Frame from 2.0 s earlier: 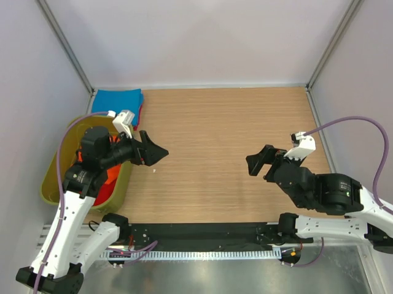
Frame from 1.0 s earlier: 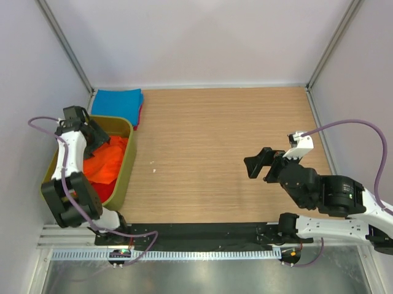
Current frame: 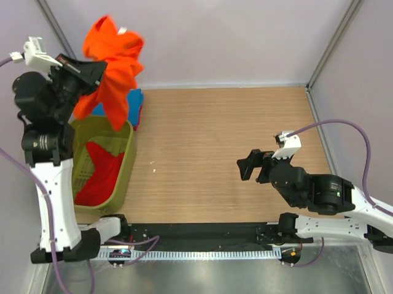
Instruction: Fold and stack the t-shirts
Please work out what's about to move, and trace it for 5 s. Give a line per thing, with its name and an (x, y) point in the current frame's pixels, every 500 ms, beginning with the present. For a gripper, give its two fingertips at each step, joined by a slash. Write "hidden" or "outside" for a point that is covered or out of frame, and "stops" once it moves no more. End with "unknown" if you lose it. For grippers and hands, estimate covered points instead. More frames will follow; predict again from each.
orange t-shirt: (111, 70) (177, 101) (206, 154) (206, 154) (206, 155) (207, 154) (209, 150) (216, 147) (222, 146) (223, 143) (233, 136)
robot's left gripper: (106, 61)/(106, 61) (194, 126)/(200, 124) (177, 153)/(187, 152) (169, 158)/(181, 157) (159, 171)/(172, 171) (167, 176)/(168, 176) (173, 144)/(173, 144) (167, 171)/(180, 171) (175, 175)/(188, 175) (180, 167)/(180, 167) (176, 117)/(176, 117)
robot's right gripper: (238, 161)/(261, 159) (257, 157)/(278, 159) (243, 146)/(269, 148) (238, 145)/(254, 150) (238, 164)/(250, 170) (241, 174)/(243, 175) (258, 139)/(258, 139) (271, 137)/(271, 137) (270, 123)/(270, 123) (273, 145)/(273, 145) (290, 98)/(290, 98)

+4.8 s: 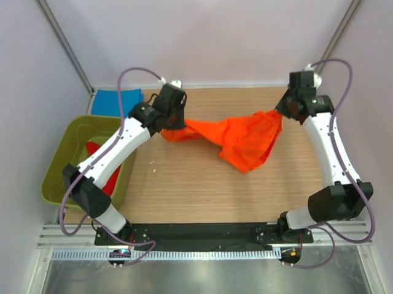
orange t-shirt: (232, 136) (235, 137) (240, 151) (242, 155) stops
robot's left gripper: (182, 125)/(182, 125) (169, 127)/(169, 127) (190, 139)/(190, 139) (178, 131)/(188, 131) (174, 146)/(185, 147) stops
robot's right gripper: (280, 111)/(280, 111) (304, 108)/(304, 108) (281, 106)/(281, 106) (268, 113)/(278, 117) (260, 164)/(267, 169) (259, 168)/(263, 172) (259, 171)/(263, 174) (259, 170)/(262, 173) (261, 169)/(262, 170) (260, 168)/(262, 170) (258, 165)/(260, 167)

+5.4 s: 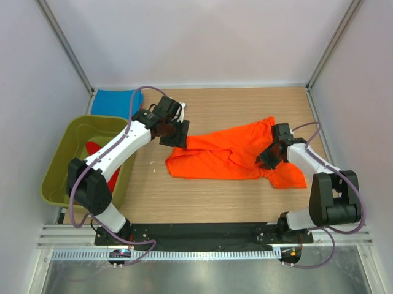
robot's left gripper: (175, 146)/(186, 147) (176, 146)/(186, 148) (176, 146)/(186, 148) (176, 146)/(186, 148) (176, 146)/(186, 148) (175, 146)/(186, 148) (175, 147)/(186, 149) (177, 150)/(188, 153) (177, 151)/(188, 153) (177, 151)/(188, 153) (189, 148)/(199, 153)
robot's right gripper: (257, 163)/(260, 166) (259, 164)/(262, 167) (257, 163)/(260, 166) (258, 166)/(262, 169) (258, 170)/(262, 173) (260, 168)/(260, 168) (261, 148)/(261, 148) (259, 151)/(260, 152) (258, 150)/(260, 151) (258, 150)/(258, 150) (268, 128)/(268, 128)

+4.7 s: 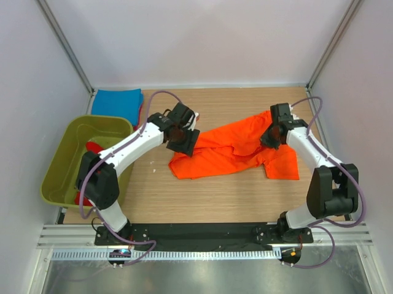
orange t-shirt: (239, 148) (240, 148) (240, 148) (240, 148) (241, 148) (241, 148) (241, 148) (241, 147) (241, 146) (234, 140) (227, 133)
robot's left gripper: (181, 152)/(192, 155) (197, 148)/(205, 152) (198, 147)/(204, 151) (198, 151)/(202, 153) (200, 150)/(206, 154) (202, 146)/(206, 148) (199, 148)/(203, 150) (199, 150)/(200, 150) (195, 141)/(195, 141) (163, 113)/(163, 113) (111, 107)/(111, 107)
robot's right gripper: (263, 145)/(263, 145) (267, 130)/(267, 130) (270, 127)/(270, 127) (270, 126)/(270, 126) (270, 112)/(270, 112) (269, 112)/(269, 112) (269, 112)/(269, 112) (269, 112)/(269, 112) (276, 113)/(276, 113) (310, 99)/(310, 99) (370, 100)/(370, 100)

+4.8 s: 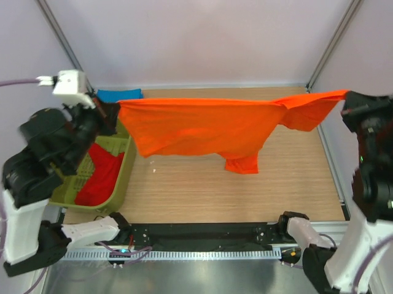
orange t-shirt: (221, 126) (239, 146) (230, 88) (231, 109) (232, 130) (233, 149) stops
robot's left gripper: (121, 102)/(121, 102) (153, 83)/(153, 83) (160, 42)/(160, 42) (162, 103)/(162, 103) (170, 161)/(170, 161) (170, 173)/(170, 173) (168, 177)/(168, 177) (167, 177)/(167, 177) (167, 172)/(167, 172) (164, 170)/(166, 170) (166, 169)/(171, 169)
robot's right gripper: (350, 91)/(350, 91) (339, 69)/(339, 69) (336, 19)/(336, 19) (333, 97)/(333, 97) (305, 163)/(305, 163) (306, 165)/(306, 165) (299, 164)/(299, 164) (296, 154)/(296, 154) (295, 150)/(295, 150) (293, 150)/(293, 150) (288, 138)/(293, 142)

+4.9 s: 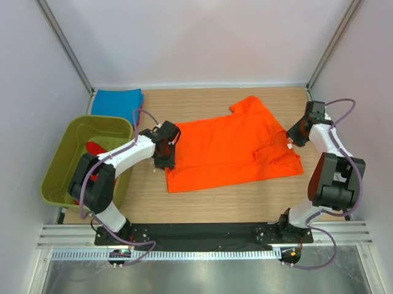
orange t-shirt: (235, 149) (235, 149) (231, 149) (230, 149) (230, 149) (230, 149) (230, 149) (230, 149) (229, 149) stops
robot's left gripper: (166, 169)/(171, 169) (164, 174)/(169, 174) (163, 167)/(170, 166) (169, 168)/(175, 168) (167, 169)/(168, 169) (164, 168)/(165, 168) stops
robot's right gripper: (288, 137)/(293, 142) (286, 146)/(292, 151) (285, 155)/(291, 160) (259, 148)/(265, 152) (253, 149)/(259, 152) (252, 148)/(258, 152) (253, 151)/(259, 155) (253, 151)/(258, 154) (252, 153)/(252, 153) (249, 150)/(249, 150) (267, 142)/(273, 145)

